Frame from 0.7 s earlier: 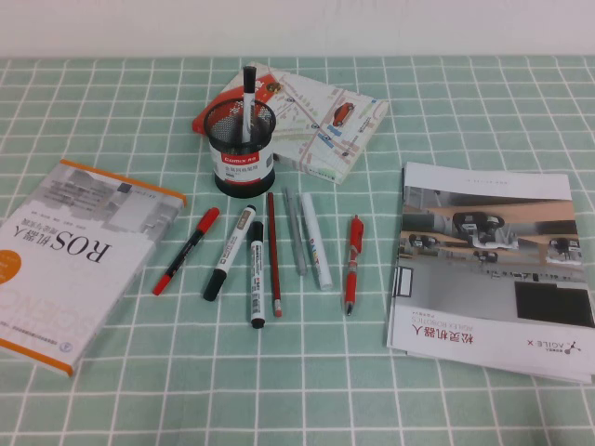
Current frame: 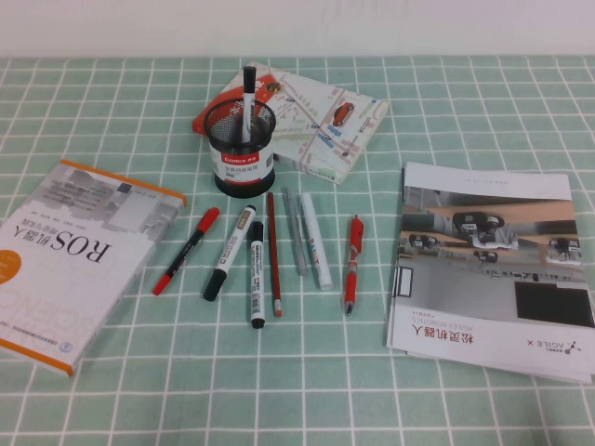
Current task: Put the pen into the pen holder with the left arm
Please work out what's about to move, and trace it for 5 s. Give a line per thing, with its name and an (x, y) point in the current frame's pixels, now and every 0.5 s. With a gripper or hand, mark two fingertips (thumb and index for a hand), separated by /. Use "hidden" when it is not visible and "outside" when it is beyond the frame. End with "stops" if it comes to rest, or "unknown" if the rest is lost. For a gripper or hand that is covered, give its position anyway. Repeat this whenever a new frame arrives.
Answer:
red and black marker pen: (186, 251) (186, 251) (186, 251) (186, 251) (186, 251) (186, 251) (186, 251) (187, 252) (190, 255) (193, 241) (212, 117)
robot's left gripper: outside outside outside outside (25, 293)/(25, 293) (148, 251)/(148, 251) (187, 235)/(189, 236) (177, 249)/(189, 257) (182, 259)/(191, 264) (185, 254)/(189, 256) (210, 127)/(215, 129)

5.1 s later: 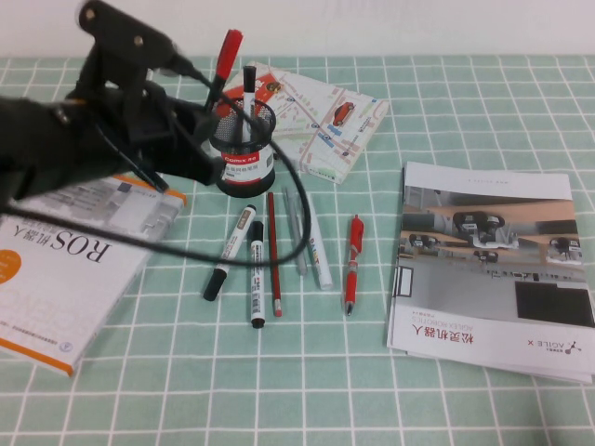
red and black marker pen: (216, 90) (227, 99) (238, 109) (230, 58) (221, 52) (234, 87) (243, 124) stops
human hand: outside outside outside outside outside outside (593, 116)/(587, 89) (574, 121)/(576, 90) (574, 121)/(575, 91) outside outside
robot's left gripper: (206, 117)/(211, 120) (234, 144)/(239, 148) (225, 136)/(230, 139) (234, 75)/(238, 76) (225, 70)/(230, 71) (234, 99)/(239, 100) (219, 107)/(237, 111) (144, 62)/(144, 62) (50, 186)/(50, 186) (46, 256)/(46, 256) outside

